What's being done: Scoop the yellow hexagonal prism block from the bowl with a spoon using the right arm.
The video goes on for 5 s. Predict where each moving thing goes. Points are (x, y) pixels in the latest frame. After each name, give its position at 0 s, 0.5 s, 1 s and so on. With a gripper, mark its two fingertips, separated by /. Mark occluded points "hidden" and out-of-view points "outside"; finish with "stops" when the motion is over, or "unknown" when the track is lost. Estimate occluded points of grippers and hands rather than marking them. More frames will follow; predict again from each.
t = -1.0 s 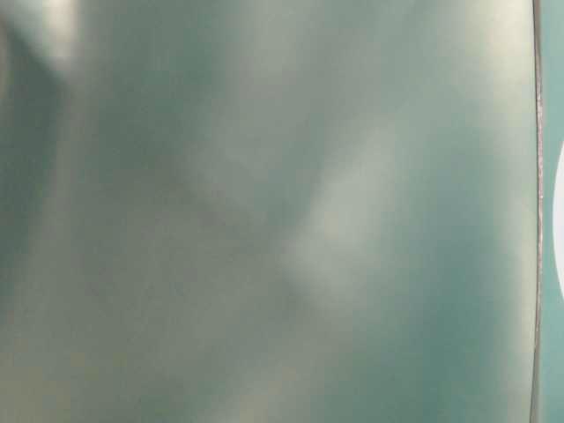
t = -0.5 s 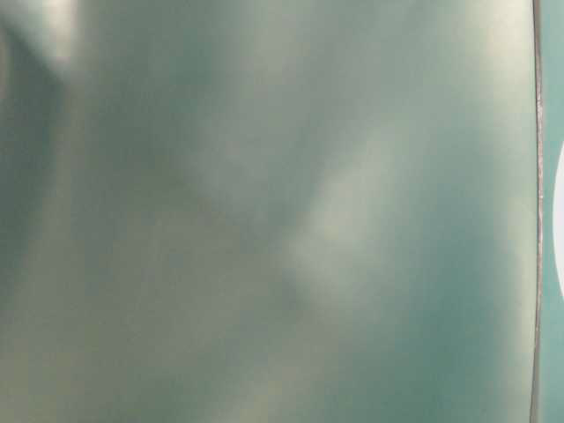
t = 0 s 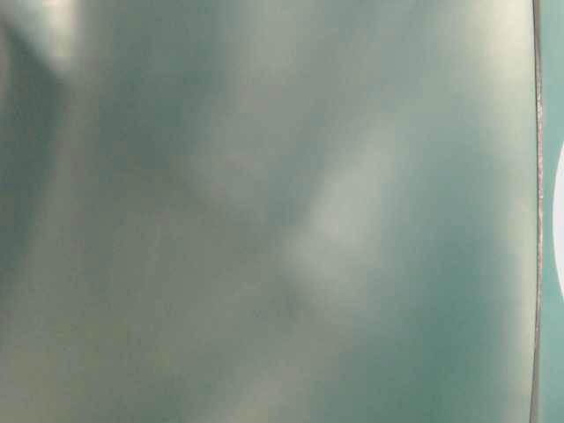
red spoon: hidden hidden hidden hidden hidden hidden hidden hidden (561, 2) (558, 44) (554, 74)
robot's right gripper: outside outside outside outside outside outside outside outside outside (520, 49)/(519, 57) outside

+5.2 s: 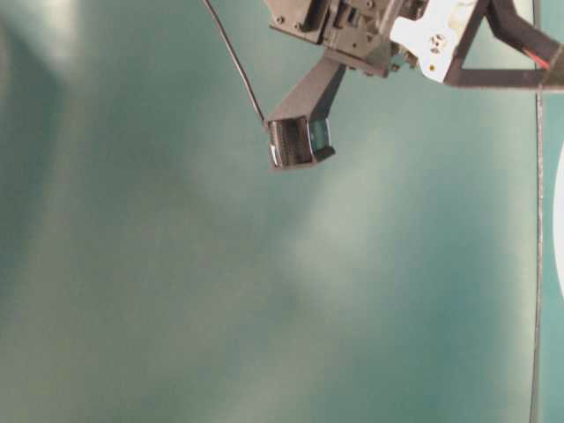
red spoon: (553, 72) (555, 78) (556, 106) (557, 145) (553, 141) (551, 143) (551, 181) (551, 219) (555, 243) (548, 253) (497, 242)
white bowl: (560, 220) (557, 254) (557, 288) (560, 275) (560, 275) (559, 274) (558, 269) (557, 263) (558, 269) (560, 275) (560, 275)
robot's right gripper: outside outside outside (539, 150)/(533, 144) (545, 149)/(535, 145) outside/(562, 152) outside outside/(560, 242) (550, 277)/(536, 260) (547, 252)/(534, 237) (480, 194)/(474, 188)

